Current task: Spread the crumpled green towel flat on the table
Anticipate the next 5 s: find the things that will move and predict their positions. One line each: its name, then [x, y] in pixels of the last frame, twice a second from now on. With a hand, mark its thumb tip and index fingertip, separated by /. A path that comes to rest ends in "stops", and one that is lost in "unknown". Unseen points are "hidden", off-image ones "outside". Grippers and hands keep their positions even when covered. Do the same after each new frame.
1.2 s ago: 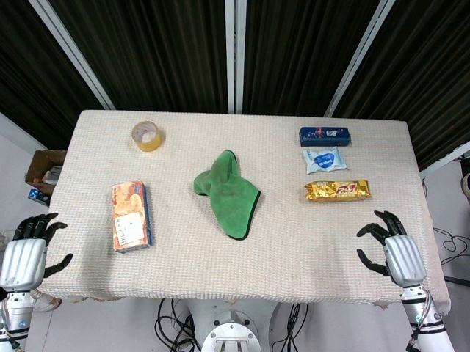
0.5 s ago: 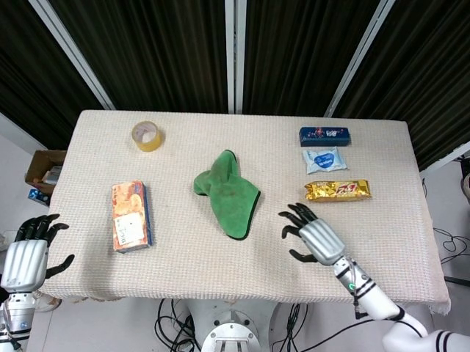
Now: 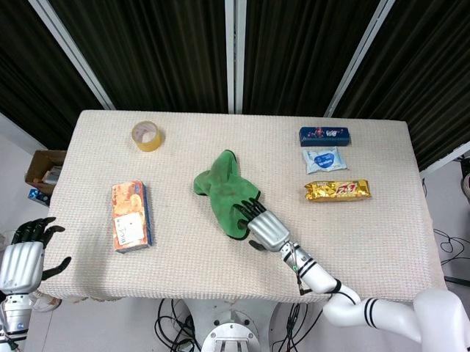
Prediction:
green towel: [228, 194] [227, 193] [224, 190] [218, 183] [214, 174] [208, 167] [202, 163] [204, 163] [205, 164] [208, 169] [213, 175]
left robot hand: [70, 258]/[65, 229] [71, 258]/[66, 229] [88, 254]/[84, 224] [133, 242]/[133, 209] [169, 223]/[168, 190] [183, 212]/[178, 177] [191, 205]/[180, 168] [190, 201]/[179, 169] [185, 190]/[180, 171] [180, 188]/[179, 177] [175, 194]/[177, 185]
right robot hand: [250, 242]/[240, 227] [243, 237]/[235, 225] [239, 224]/[233, 215] [232, 190]/[224, 178] [214, 154]/[207, 140] [195, 142]/[189, 127] [180, 142]/[175, 125] [186, 145]/[182, 132] [192, 151]/[187, 140] [206, 158]/[200, 147] [228, 165]/[222, 153]

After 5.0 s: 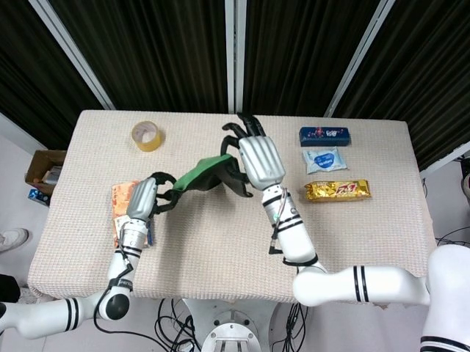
green towel: [213, 175] [209, 164] [211, 155] [215, 174] [218, 203] [217, 211] [217, 216] [217, 216] [217, 216] stops
left robot hand: [175, 194]/[177, 185] [163, 168]/[164, 160] [160, 158]/[160, 150] [169, 191]/[170, 183] [178, 232]/[180, 222] [173, 247]/[179, 232] [170, 253]/[178, 235] [171, 251]/[178, 237] [173, 253]/[178, 241] [170, 257]/[175, 246] [158, 255]/[165, 236]
right robot hand: [228, 165]/[222, 153] [244, 155]/[238, 142] [256, 149]/[249, 135] [264, 182]/[257, 172] [267, 225]/[260, 217] [267, 242]/[253, 229] [276, 247]/[250, 218] [284, 236]/[259, 198] [287, 233]/[264, 193] [287, 236]/[264, 195] [292, 233]/[272, 192]

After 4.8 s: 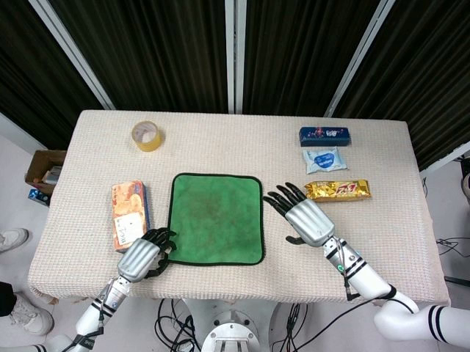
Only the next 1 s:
left robot hand: [167, 260]/[174, 248] [145, 247]/[152, 219] [58, 226]/[51, 195]
right robot hand: [286, 238]/[264, 198] [300, 224]/[283, 183] [350, 217]/[349, 174]

